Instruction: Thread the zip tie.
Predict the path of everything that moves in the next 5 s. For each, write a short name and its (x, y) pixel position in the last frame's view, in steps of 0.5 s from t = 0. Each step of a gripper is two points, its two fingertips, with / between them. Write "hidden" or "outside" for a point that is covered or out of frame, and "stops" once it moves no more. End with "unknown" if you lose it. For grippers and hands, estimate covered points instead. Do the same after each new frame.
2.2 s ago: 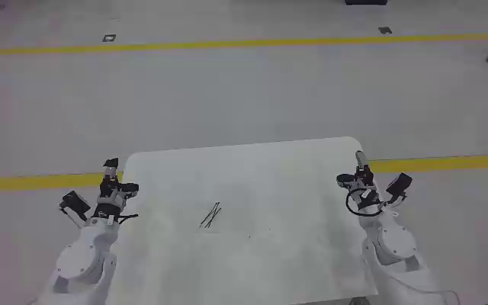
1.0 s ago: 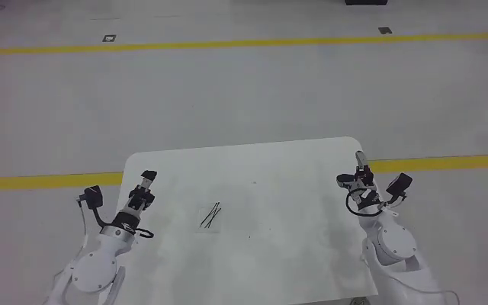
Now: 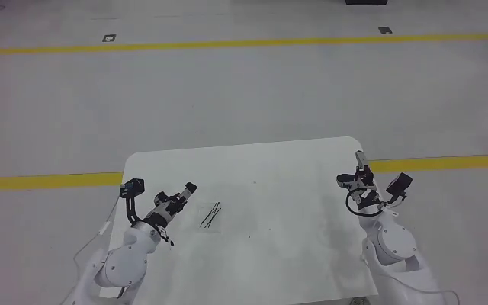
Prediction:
robot's left gripper: (166, 198)/(195, 185) (175, 196)/(207, 186) (179, 196)/(216, 190) (185, 200)/(225, 202) (187, 201)/(226, 205) (187, 201)/(227, 205) (187, 201)/(227, 205) (187, 201)/(227, 205) (186, 203)/(225, 208) (187, 206)/(226, 213) (192, 209)/(228, 217)

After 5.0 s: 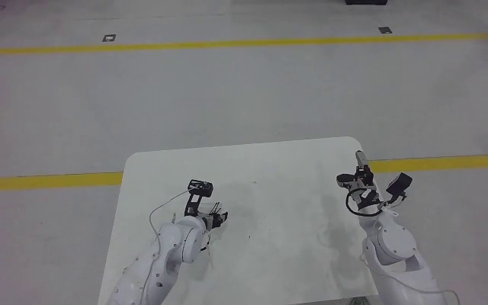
black zip tie: (209, 213) (209, 213) (209, 213) (209, 213) (209, 213) (209, 213) (209, 213) (210, 212) (213, 209) (220, 211) (228, 218)
robot's left gripper: (192, 209)/(228, 217) (207, 213)/(208, 214) (208, 212)/(212, 214) (208, 212)/(213, 214) (206, 211)/(212, 213) (206, 211)/(211, 212) (206, 211)/(212, 212) (209, 209)/(209, 209) (214, 206)/(214, 206) (220, 207)/(220, 207) (236, 229)/(236, 229)
robot's right gripper: (360, 151)/(342, 178) (360, 151)/(342, 178) (360, 151)/(342, 178) (360, 151)/(342, 178) (360, 151)/(342, 178) (360, 151)/(342, 178) (360, 151)/(342, 178) (360, 151)/(342, 178) (360, 151)/(342, 178) (360, 151)/(342, 178) (335, 150)/(329, 160)

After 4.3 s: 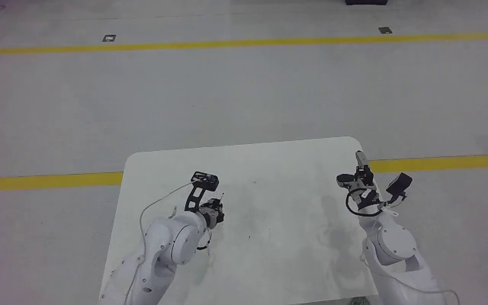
black zip tie: (217, 208) (225, 215) (233, 222) (236, 226) (235, 228) (235, 231) (237, 237) (242, 243) (244, 243) (246, 242) (248, 239)
robot's left gripper: (219, 207)/(220, 207) (232, 221)/(232, 221) (237, 226)/(237, 226) (238, 227)/(239, 227) (237, 229)/(237, 229) (236, 234)/(236, 234) (238, 238)/(238, 238) (242, 249)/(242, 249) (248, 250)/(248, 250) (250, 247)/(250, 246) (249, 242)/(250, 241)
robot's right gripper: (360, 151)/(342, 178) (354, 148)/(341, 165) (321, 157)/(316, 164) (315, 158)/(312, 166) (309, 173)/(305, 181) (295, 198)/(292, 201) (288, 202)/(285, 205) (271, 219)/(269, 220) (263, 218)/(259, 221) (256, 216)/(253, 220) (248, 218)/(246, 220)

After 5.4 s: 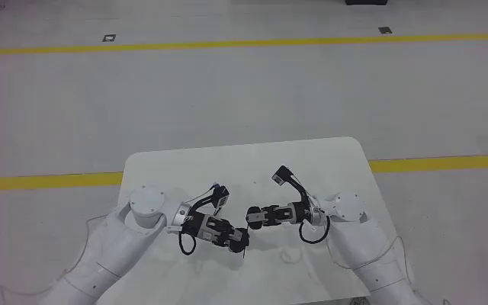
black zip tie: (246, 238) (247, 232) (248, 226) (249, 217) (250, 209) (253, 198) (252, 193) (250, 190) (245, 191) stops
robot's left gripper: (249, 242)/(249, 241) (248, 242)/(248, 242) (248, 242)/(248, 242) (242, 230)/(251, 217) (244, 221)/(249, 208) (243, 201)/(247, 194) (243, 196)/(247, 188) (242, 194)/(251, 183) (245, 197)/(255, 184) (253, 194)/(258, 187) (250, 193)/(256, 186)
robot's right gripper: (246, 219)/(246, 219) (244, 221)/(244, 221) (245, 218)/(245, 218) (253, 201)/(253, 201) (256, 195)/(256, 195) (267, 184)/(267, 184) (267, 179)/(267, 180) (264, 178)/(264, 178) (259, 181)/(259, 181) (258, 183)/(258, 184) (258, 185)/(258, 185)

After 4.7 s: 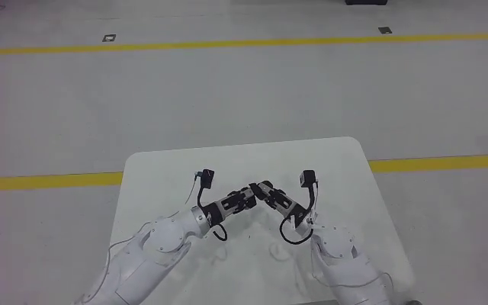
black zip tie: (244, 193) (243, 194) (242, 195) (241, 196) (240, 196) (240, 197) (239, 197) (239, 198) (238, 198) (235, 197) (214, 194)
robot's left gripper: (253, 195)/(258, 187) (250, 193)/(255, 186) (252, 195)/(256, 188) (250, 194)/(254, 188) (251, 194)/(254, 190) (251, 193)/(252, 191) (250, 193)/(251, 191) (250, 193)/(250, 193) (247, 191)/(247, 191) (244, 190)/(244, 190) (214, 175)/(214, 175)
robot's right gripper: (257, 184)/(257, 185) (259, 185)/(259, 185) (256, 187)/(256, 187) (255, 187)/(255, 188) (254, 187)/(254, 187) (254, 188)/(254, 188) (253, 189)/(253, 189) (253, 190)/(253, 190) (264, 185)/(265, 192) (275, 184)/(275, 197) (275, 184)/(275, 197)

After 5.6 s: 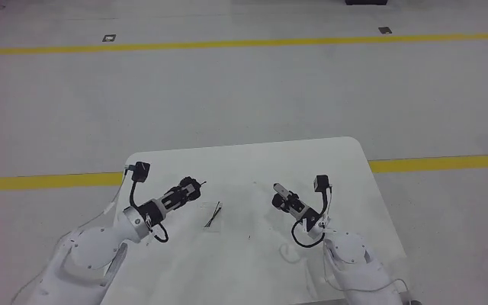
black zip tie: (190, 190) (168, 180) (163, 183) (148, 174) (136, 170) (123, 168) (109, 166) stops
robot's left gripper: (198, 183)/(198, 183) (170, 173)/(170, 173) (170, 176)/(170, 176) (160, 169)/(160, 169) (148, 164)/(148, 164) (115, 157)/(115, 157) stops
robot's right gripper: (275, 184)/(275, 197) (275, 184)/(275, 197) (240, 190)/(265, 202) (236, 194)/(263, 204) (236, 194)/(263, 204) (231, 197)/(258, 205) (210, 203)/(244, 206) (211, 205)/(247, 209) (202, 206)/(243, 205) (198, 207)/(241, 204) (192, 208)/(236, 201)

